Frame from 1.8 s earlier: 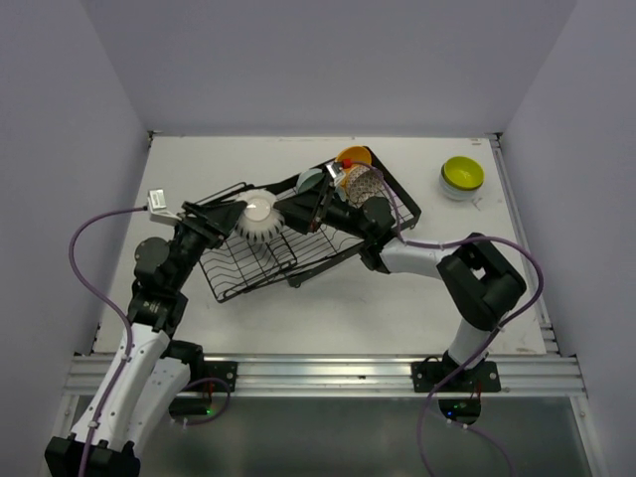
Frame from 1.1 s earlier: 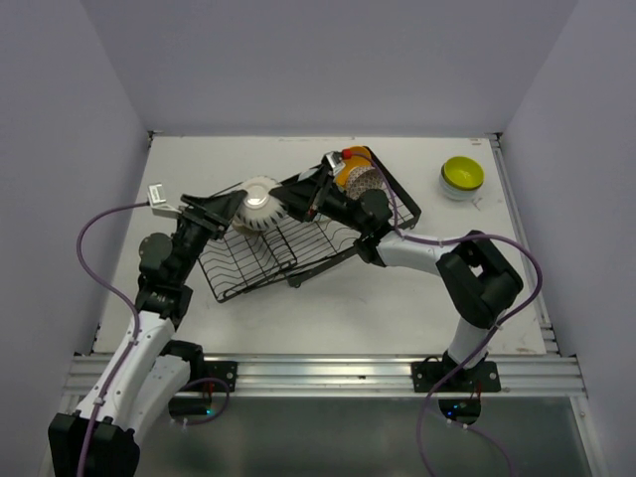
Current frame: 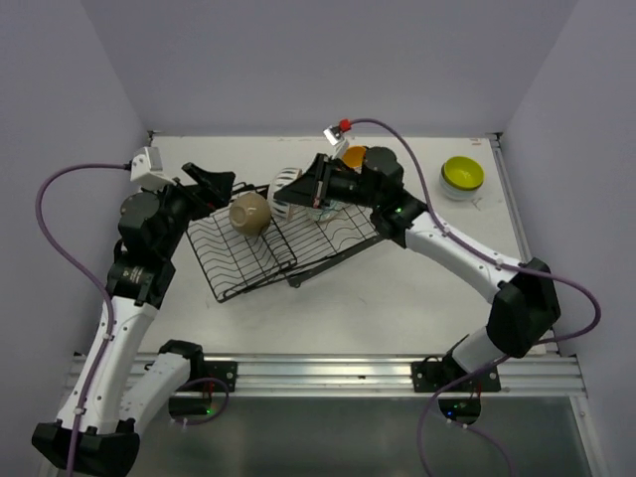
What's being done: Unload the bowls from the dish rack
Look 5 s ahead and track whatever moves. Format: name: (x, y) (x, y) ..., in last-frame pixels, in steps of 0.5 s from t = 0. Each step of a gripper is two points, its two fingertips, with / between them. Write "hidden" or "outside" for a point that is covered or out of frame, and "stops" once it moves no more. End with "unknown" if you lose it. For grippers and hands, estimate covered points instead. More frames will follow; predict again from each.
white bowl with dark stripes: (285, 193) (418, 138) (461, 147) (482, 157) (479, 159) (471, 164) (468, 167) (466, 170) stops
robot's left gripper: (204, 185)/(233, 174) (196, 203)/(231, 199) (195, 209)/(233, 207) (203, 212)/(240, 212) stops
robot's right gripper: (276, 194)/(277, 195) (397, 133)/(399, 134) (443, 148)/(446, 148) (469, 157)/(471, 157) (457, 158)/(459, 159) (450, 163)/(453, 163) (445, 166)/(456, 167) (451, 166)/(452, 166) (452, 167)/(454, 167) (447, 168)/(448, 168) (447, 167)/(449, 167)

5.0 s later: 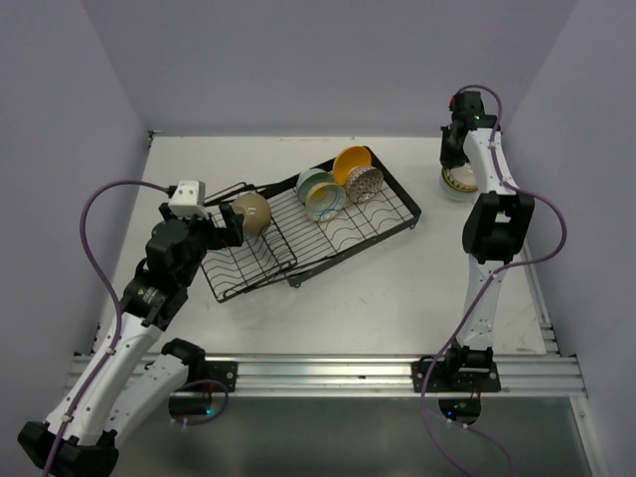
tan bowl with black interior: (249, 214) (249, 214) (249, 214) (249, 214) (249, 214) (249, 214) (249, 214) (249, 214) (248, 215) (243, 217) (232, 232)
robot's left gripper: (204, 213)/(242, 214) (204, 213)/(242, 215) (215, 203)/(253, 203) (235, 198)/(270, 194) (247, 201)/(284, 198) (246, 211)/(283, 210) (243, 209)/(278, 208) (237, 209)/(271, 209) (237, 210)/(267, 208) (232, 210)/(260, 207) (219, 224)/(243, 221)
robot's right gripper: (447, 167)/(449, 167) (440, 160)/(459, 162) (440, 157)/(468, 162) (385, 201)/(417, 204) (377, 206)/(407, 209) (370, 205)/(398, 207) (361, 204)/(387, 205) (358, 206)/(383, 206) (355, 209)/(380, 210) stops

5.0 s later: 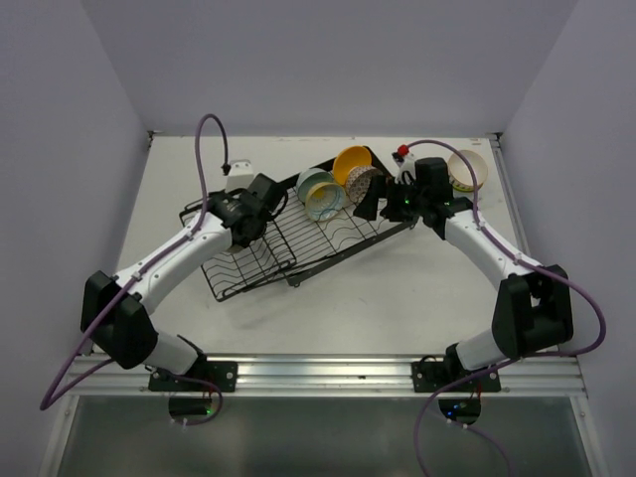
tan bowl with black interior: (232, 233) hidden hidden hidden (254, 205) (267, 209) (373, 144) (460, 147) (469, 165) stops
robot's left gripper: (218, 225)/(242, 222) (213, 210)/(239, 204) (213, 204)/(236, 194) (229, 211)/(247, 202) (236, 213)/(253, 207) (213, 203)/(245, 196) (203, 198)/(242, 197) (202, 208)/(241, 207) stops
robot's right gripper: (355, 213)/(380, 213) (342, 219)/(367, 217) (292, 215)/(312, 217) (257, 215)/(274, 221) (259, 214)/(260, 214) (272, 216)/(274, 216) (384, 150)/(386, 151) (471, 159)/(472, 161) (481, 179)/(483, 180) (480, 177)/(482, 179) (475, 160)/(491, 174)

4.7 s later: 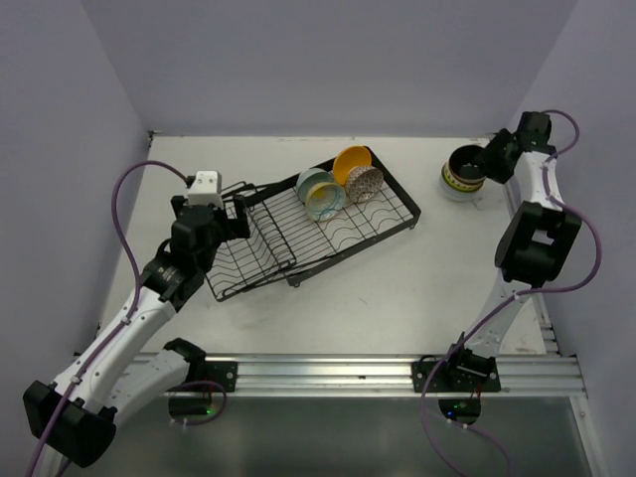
black wire dish rack: (298, 223) (298, 223) (298, 223) (298, 223) (298, 223) (298, 223) (298, 223) (298, 222) (293, 215) (284, 204) (279, 197)
brown patterned bowl: (364, 184) (364, 184) (364, 184) (364, 184) (364, 184) (364, 184) (364, 184) (364, 184) (362, 183) (356, 180) (352, 178)
pale green bowl: (315, 186) (315, 186) (315, 186) (315, 186) (315, 186) (315, 186) (315, 186) (315, 186) (313, 182) (308, 174) (305, 169)
yellow and blue patterned bowl: (325, 202) (325, 202) (325, 202) (325, 202) (325, 202) (325, 202) (325, 202) (324, 201) (321, 198) (313, 189) (308, 184)
robot's left gripper: (205, 210)/(243, 210) (205, 210)/(244, 210) (207, 211)/(245, 211) (207, 211)/(245, 211) (223, 201)/(259, 202) (242, 226)/(275, 234) (257, 250)/(285, 264) (247, 258)/(275, 272) (229, 255)/(263, 265) (198, 241)/(235, 243) (190, 216)/(228, 214)
robot's right gripper: (475, 164)/(487, 175) (479, 163)/(491, 173) (484, 175)/(486, 176) (477, 161)/(496, 176) (476, 153)/(499, 171) (372, 211)/(394, 213) (365, 238)/(386, 238) (360, 236)/(382, 235) (357, 236)/(378, 235) (355, 233)/(376, 232) (358, 229)/(380, 229)

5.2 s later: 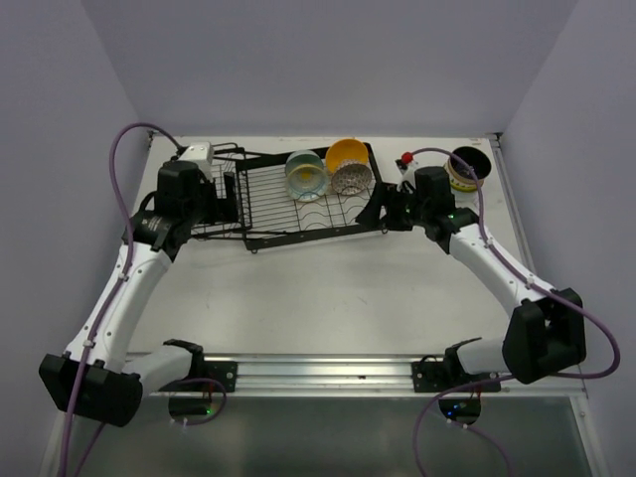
brown patterned bowl: (352, 178) (352, 178) (352, 178) (352, 178) (353, 178) (354, 178) (355, 177) (355, 172) (363, 147) (426, 180) (442, 228)
robot's left gripper: (200, 205)/(237, 205) (217, 215)/(251, 219) (216, 214)/(251, 218) (223, 215)/(259, 222) (225, 216)/(260, 223) (226, 216)/(262, 224) (226, 216)/(262, 224) (226, 217)/(262, 225) (223, 217)/(259, 224) stops
robot's right gripper: (357, 219)/(379, 221) (334, 182)/(355, 191) (338, 164)/(356, 180) (340, 157)/(353, 170) (342, 166)/(342, 167) (345, 169)/(345, 169) (343, 169)/(344, 170) (342, 165)/(342, 166) (344, 146)/(345, 147) (428, 157)/(429, 157) (426, 226)/(427, 226)

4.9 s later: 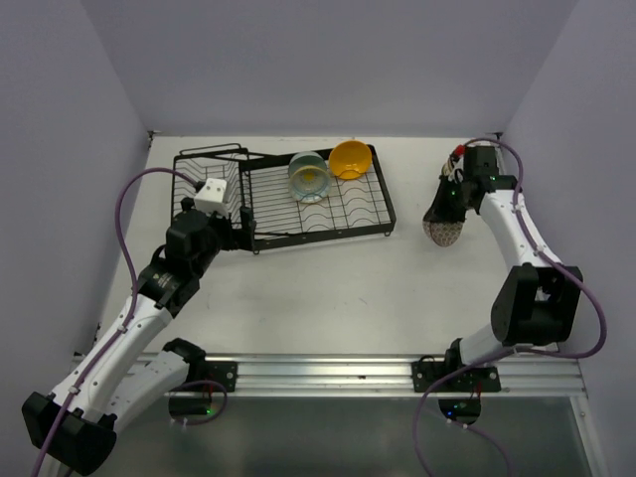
brown patterned bowl: (443, 226) (438, 236) (431, 236) (427, 235) (426, 235) hidden (426, 235) stops
robot's right gripper: (427, 219)/(428, 219) (422, 235)/(422, 235) (411, 230)/(425, 232) (401, 198)/(418, 202) (301, 171)/(320, 175) (286, 171)/(305, 177) (291, 174)/(302, 178) (292, 178)/(294, 179) (297, 184)/(298, 185) (298, 184)/(299, 184) (300, 177)/(301, 178)

